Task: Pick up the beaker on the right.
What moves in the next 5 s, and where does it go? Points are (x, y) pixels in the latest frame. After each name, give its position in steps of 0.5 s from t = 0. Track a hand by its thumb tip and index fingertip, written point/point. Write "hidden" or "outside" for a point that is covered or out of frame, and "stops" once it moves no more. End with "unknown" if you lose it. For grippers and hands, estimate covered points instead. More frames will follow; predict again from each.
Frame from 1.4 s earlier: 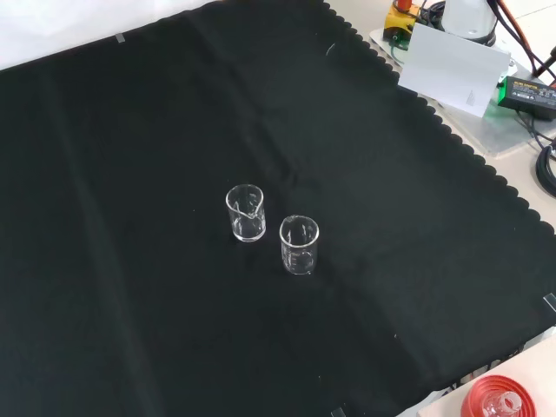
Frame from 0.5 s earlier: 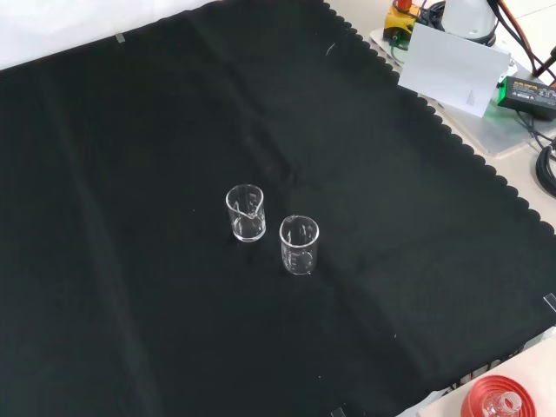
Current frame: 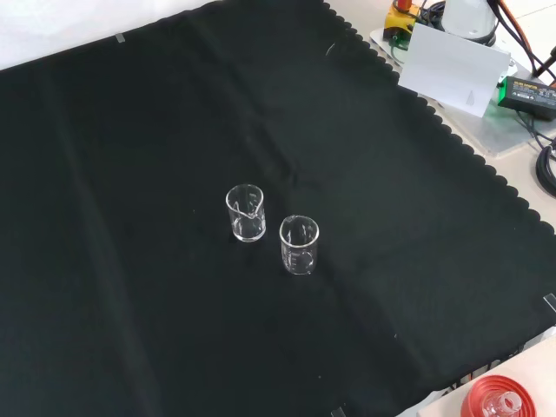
white five-fingered robot hand: outside outside (286, 20)/(230, 6) (279, 47)/(223, 35) (269, 91)/(211, 84) (264, 114)/(207, 109) (248, 121)/(190, 119) (249, 130)/(191, 133) (253, 140)/(195, 147) (254, 151)/(196, 162) (257, 161)/(199, 175)

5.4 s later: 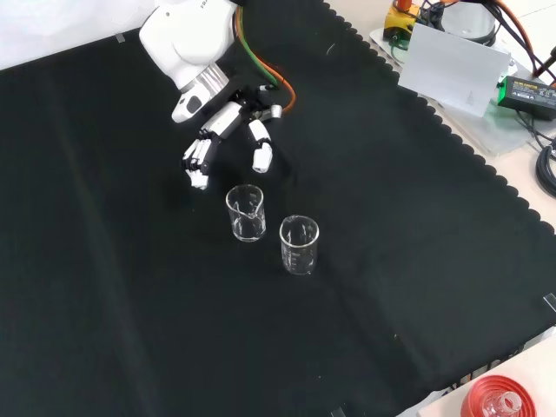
white five-fingered robot hand: (260, 169)/(202, 185) (261, 175)/(204, 192) (263, 182)/(206, 199) (264, 182)/(206, 199) (268, 186)/(208, 203) (270, 190)/(212, 209) (273, 193)/(216, 215) (275, 197)/(219, 220) (274, 201)/(219, 224) stops

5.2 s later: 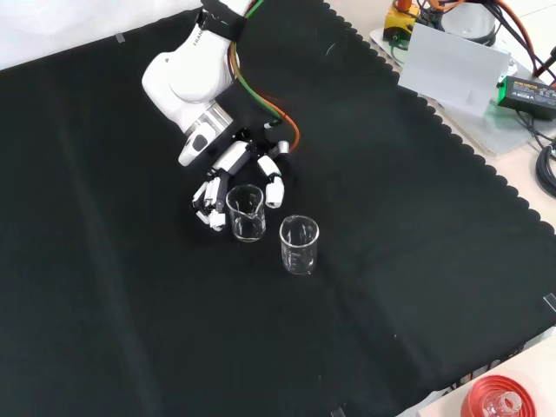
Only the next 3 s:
clear glass beaker: (246, 213) (246, 213) (248, 214) (250, 209) (247, 194) (246, 179) (248, 175)
white five-fingered robot hand: (273, 204)/(220, 225) (273, 209)/(221, 229) (273, 215)/(235, 231) (275, 215)/(236, 228) (272, 201)/(232, 211) (272, 187)/(230, 197) (275, 182)/(233, 193)

